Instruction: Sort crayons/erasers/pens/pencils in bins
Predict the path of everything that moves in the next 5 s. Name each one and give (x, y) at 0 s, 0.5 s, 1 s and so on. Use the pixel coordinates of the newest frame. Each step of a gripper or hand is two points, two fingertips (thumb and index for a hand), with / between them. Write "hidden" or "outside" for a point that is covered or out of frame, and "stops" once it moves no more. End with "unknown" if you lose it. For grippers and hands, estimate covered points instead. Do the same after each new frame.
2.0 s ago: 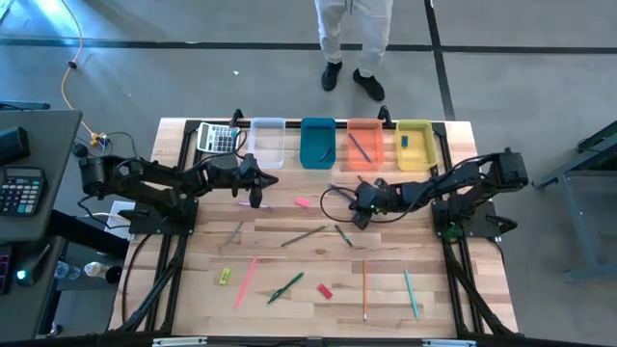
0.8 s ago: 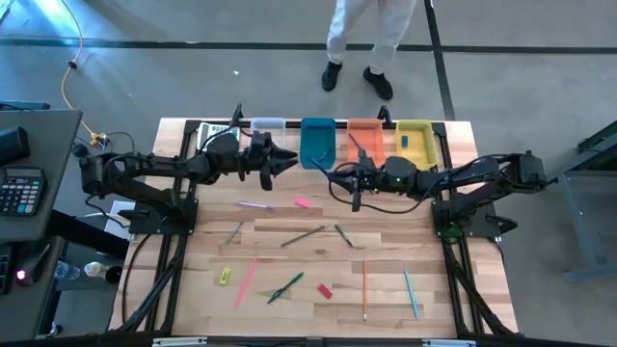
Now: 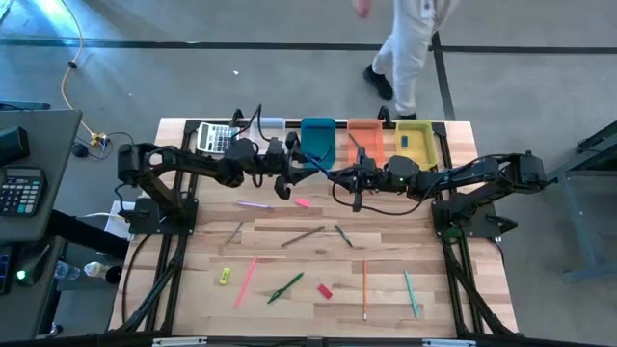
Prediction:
dark blue pen: (320, 167) hidden hidden hidden hidden (267, 140) stops
hand on the left: (366, 12)/(362, 17) (416, 23)/(412, 29) (466, 34)/(461, 40) (516, 45)/(510, 52) outside outside outside outside outside outside outside
hand on the right: outside outside outside (566, 84)/(567, 92) (563, 56)/(563, 64) (559, 28)/(559, 37) (490, 34)/(492, 40) (490, 47)/(494, 54) (575, 32)/(580, 41) outside outside
robot's left gripper: (320, 159)/(319, 169) (319, 162)/(319, 163) (313, 150)/(313, 151) (287, 128)/(287, 129) (273, 123)/(274, 124) (276, 130)/(276, 131) (272, 132)/(274, 134) (272, 127)/(275, 130) (288, 122)/(288, 122) (287, 144)/(287, 144) (279, 149)/(279, 149)
robot's right gripper: (328, 176)/(328, 175) (328, 177)/(328, 174) (329, 173)/(333, 162) (332, 173)/(336, 164) (337, 167)/(337, 166) (337, 167)/(337, 167) (337, 167)/(337, 167) (337, 168)/(337, 168) (338, 169)/(338, 169) (337, 170)/(337, 170) (351, 184)/(351, 184)

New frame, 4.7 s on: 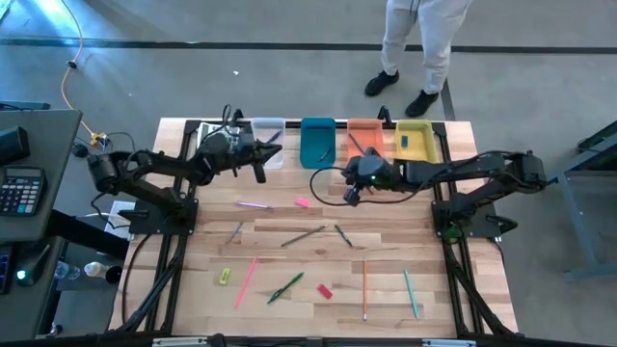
light blue pen: (412, 294) (412, 294) (412, 294) (412, 294) (412, 294) (410, 292) (405, 282) (392, 261) (369, 225) (346, 188) (336, 175)
robot's left gripper: (282, 146)/(282, 146) (278, 150)/(278, 150) (278, 150)/(278, 150) (278, 150)/(278, 150) (278, 150)/(278, 150) (278, 150)/(278, 151) (278, 151)/(278, 151) (279, 151)/(279, 151) (294, 169)/(294, 169) (318, 180)/(317, 186) (333, 182)/(331, 190)
robot's right gripper: (342, 174)/(342, 174) (358, 196)/(358, 196) (379, 220)/(384, 218) (392, 261)/(400, 259) (404, 279)/(413, 277) (403, 283)/(410, 281) (404, 280)/(405, 280) (378, 238)/(379, 238) (342, 189)/(342, 189) (332, 172)/(332, 171) (332, 174)/(332, 173)

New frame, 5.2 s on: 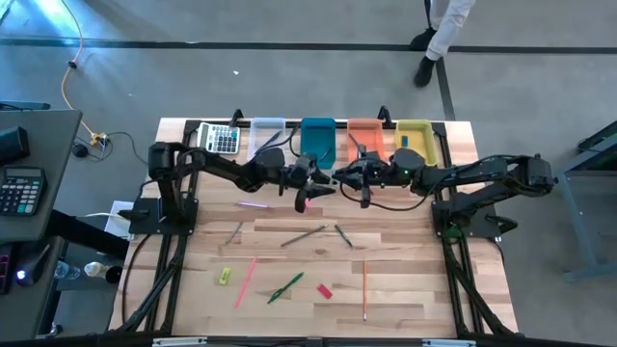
light blue pen: (335, 175) (317, 163) (298, 150) (280, 138) (271, 133) (271, 140) (270, 145) stops
robot's left gripper: (337, 184)/(335, 191) (335, 182)/(335, 183) (319, 164)/(319, 165) (273, 137)/(274, 138) (267, 142)/(267, 142) (266, 144)/(268, 146) (269, 134)/(271, 138) (280, 140)/(280, 141) (264, 147)/(264, 147) stops
robot's right gripper: (332, 175)/(332, 174) (332, 176)/(332, 171) (332, 163)/(335, 149) (333, 160)/(333, 158) (332, 163)/(332, 163) (332, 165)/(332, 165) (335, 162)/(335, 162) (330, 162)/(330, 162) (309, 179)/(309, 178) (305, 205)/(308, 196) (307, 205)/(309, 200)

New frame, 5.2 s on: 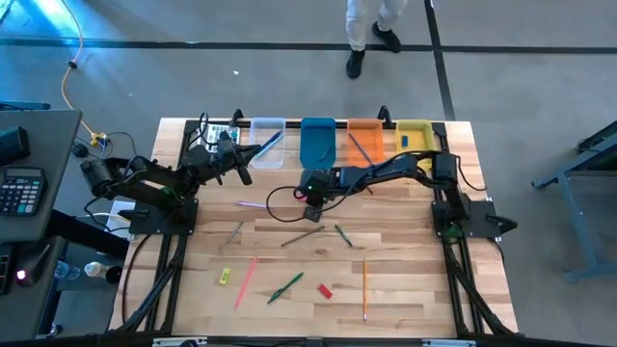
pink eraser: (303, 200) (307, 197) (351, 157) hidden hidden hidden (410, 145) hidden (410, 145) stops
robot's left gripper: (261, 146)/(261, 146) (261, 146)/(261, 146) (261, 146)/(261, 146) (261, 146)/(261, 146) (261, 146)/(261, 146) (261, 147)/(261, 147) (262, 150)/(262, 150) (271, 160)/(271, 160) (278, 192)/(278, 192) (282, 216)/(282, 218) (287, 237)/(288, 243)
robot's right gripper: (308, 204)/(309, 202) (311, 200)/(312, 197) (360, 164)/(362, 162) (412, 148)/(415, 147) (409, 143)/(411, 143) (408, 143)/(411, 144) (405, 143)/(414, 142) (386, 134)/(386, 134) (371, 151)/(371, 151) (366, 159)/(366, 159) (363, 168)/(363, 168)

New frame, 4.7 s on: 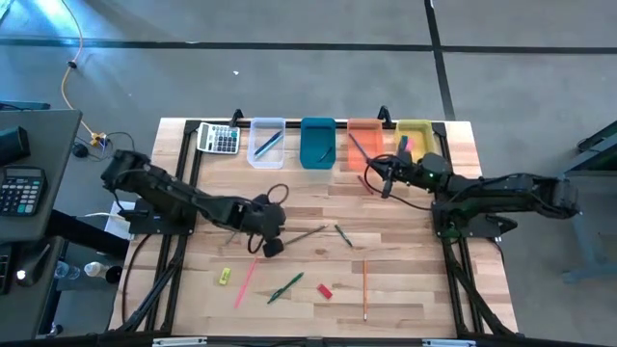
dark grey pencil: (304, 236) (305, 239) (305, 241) (308, 235) (314, 205) (315, 200) (315, 200) (316, 199) (331, 187) (356, 163) (364, 142)
robot's left gripper: (284, 226)/(285, 230) (286, 238)/(287, 245) (283, 243)/(283, 244) (289, 235)/(289, 235) (290, 230)/(290, 230) (279, 231)/(279, 231) (278, 217)/(278, 217) (275, 192)/(275, 192) (272, 180)/(272, 180) stops
robot's right gripper: (365, 162)/(365, 162) (362, 171)/(362, 171) (361, 183)/(361, 183) (347, 210)/(347, 206) (326, 226)/(327, 215) (325, 206)/(327, 199) (330, 207)/(330, 204) (330, 205)/(330, 204) (329, 199)/(329, 198) (362, 153)/(363, 153) (369, 148)/(370, 148)

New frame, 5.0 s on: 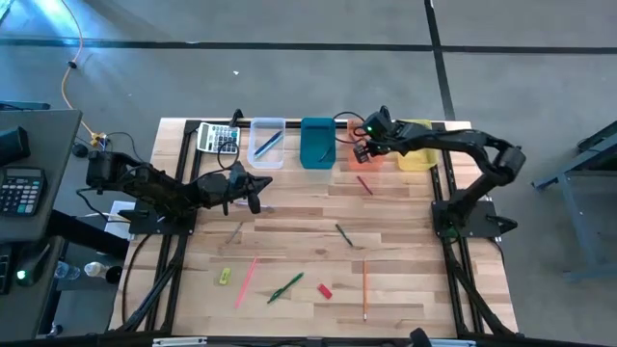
robot's left gripper: (273, 179)/(273, 179) (273, 180)/(273, 180) (273, 187)/(273, 187) stops
robot's right gripper: (369, 148)/(370, 148) (367, 150)/(371, 148) (363, 144)/(365, 142) (348, 183)/(348, 182) (347, 223)/(347, 223) (342, 239)/(345, 235) (344, 239)/(348, 235) (346, 236)/(346, 236) (333, 213)/(334, 213) (319, 146)/(319, 145) (315, 134)/(316, 134)

